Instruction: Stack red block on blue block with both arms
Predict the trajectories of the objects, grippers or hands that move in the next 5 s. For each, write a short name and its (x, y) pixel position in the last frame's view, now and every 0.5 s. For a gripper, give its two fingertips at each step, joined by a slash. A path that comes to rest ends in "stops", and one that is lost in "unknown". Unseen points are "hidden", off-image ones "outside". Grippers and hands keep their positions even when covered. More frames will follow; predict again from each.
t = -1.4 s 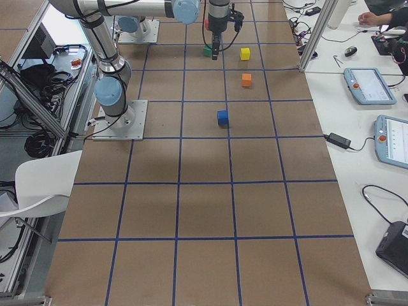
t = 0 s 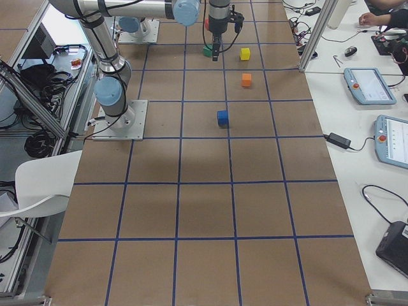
red block: (208, 25) (208, 25) (208, 25) (208, 25) (208, 25) hidden hidden hidden (231, 59) (229, 64) (228, 66)
robot's left gripper: outside/(217, 4) (219, 10)/(218, 18) (214, 12)/(214, 20) (211, 14)/(211, 22) (206, 21)/(207, 27) (209, 20)/(209, 25) (220, 26)/(218, 31) (226, 42)/(225, 47) (227, 55)/(226, 61) (226, 61)/(225, 66) (225, 55)/(223, 63)

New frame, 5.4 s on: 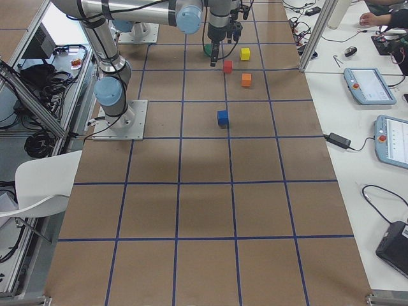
red block: (228, 66) (228, 66) (228, 66) (228, 66) (228, 66) (228, 66) (228, 66) (228, 62) (229, 63) (231, 71) (232, 78)
robot's left gripper: (232, 31)/(230, 40) outside/(228, 2) outside stops
robot's right gripper: (214, 53)/(214, 66) (222, 56)/(222, 69) (229, 50)/(229, 62) (227, 51)/(227, 62) (231, 52)/(230, 62) (230, 57)/(229, 67) (228, 63)/(227, 71) (228, 62)/(227, 68) (231, 55)/(230, 61) (235, 62)/(233, 68) (234, 77)/(233, 84)

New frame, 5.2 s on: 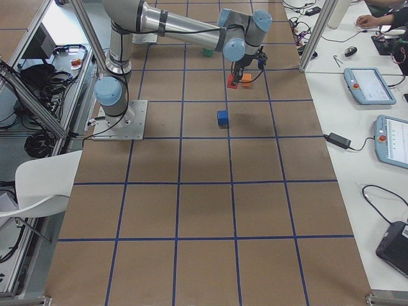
red block: (233, 82) (230, 92) (227, 101) (225, 106) (224, 108) (222, 110) stops
robot's right gripper: (231, 83)/(231, 91) (229, 97)/(229, 105) (226, 101)/(227, 109) (226, 104)/(228, 111) (224, 105)/(225, 113) stops

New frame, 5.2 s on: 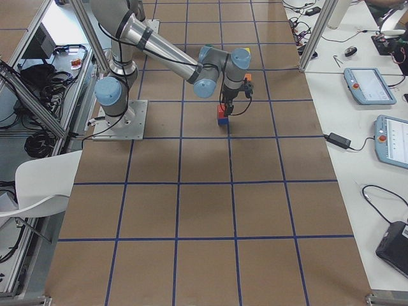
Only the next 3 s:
robot's right gripper: (224, 104)/(225, 116) (227, 93)/(229, 107) (221, 69)/(222, 82) (218, 56)/(220, 69) (217, 50)/(217, 63) (216, 47)/(215, 60) (216, 47)/(215, 60)

